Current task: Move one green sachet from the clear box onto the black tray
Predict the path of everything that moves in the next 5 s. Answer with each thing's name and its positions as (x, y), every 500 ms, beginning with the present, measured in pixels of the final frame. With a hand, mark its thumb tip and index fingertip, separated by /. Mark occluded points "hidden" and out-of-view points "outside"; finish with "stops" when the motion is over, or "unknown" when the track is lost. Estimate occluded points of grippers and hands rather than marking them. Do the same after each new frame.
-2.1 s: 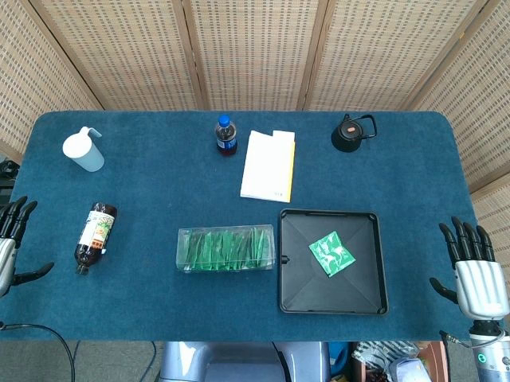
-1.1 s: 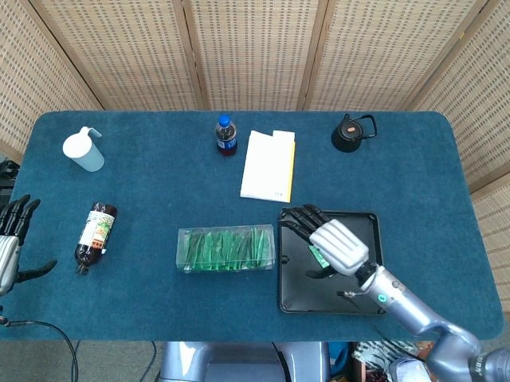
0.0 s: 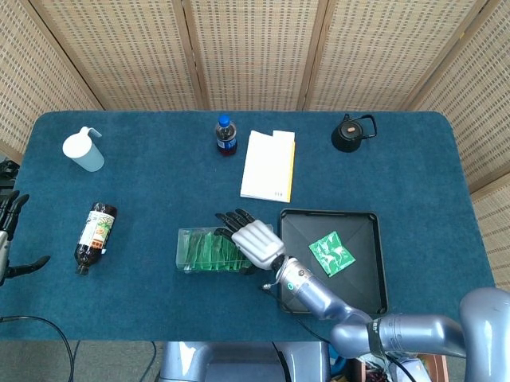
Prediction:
clear plastic box lid: (226, 244) (224, 240) (223, 224) (224, 209) stops
right robot hand: (242, 271)/(214, 232) (236, 256)/(218, 233) (234, 229)/(221, 207) (234, 208)/(224, 189) (232, 222)/(218, 204) (238, 267)/(218, 250) (240, 267)/(222, 252) (239, 265)/(225, 250) (240, 261)/(226, 245) (241, 257)/(224, 238) (241, 255)/(226, 237)

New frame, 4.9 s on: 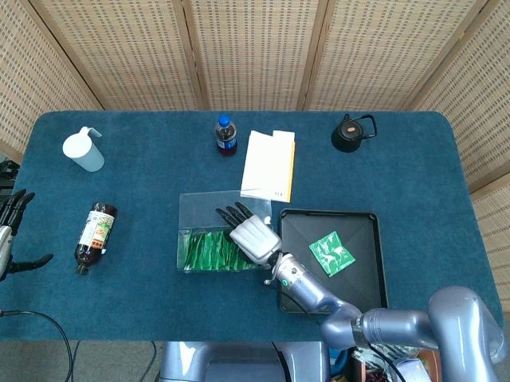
green sachet: (247, 248) (247, 248) (247, 248) (247, 248) (247, 248) (247, 248) (247, 248) (247, 248) (251, 243) (260, 235) (318, 246)
right robot hand: (241, 255)/(226, 237) (241, 254)/(226, 236) (241, 253)/(226, 235) (241, 251)/(227, 234) (242, 249)/(229, 232) (243, 247)/(231, 231) (242, 247)/(230, 231) (243, 247)/(230, 230) (252, 238)/(242, 223) (273, 223)/(266, 210) (330, 240)/(324, 228)

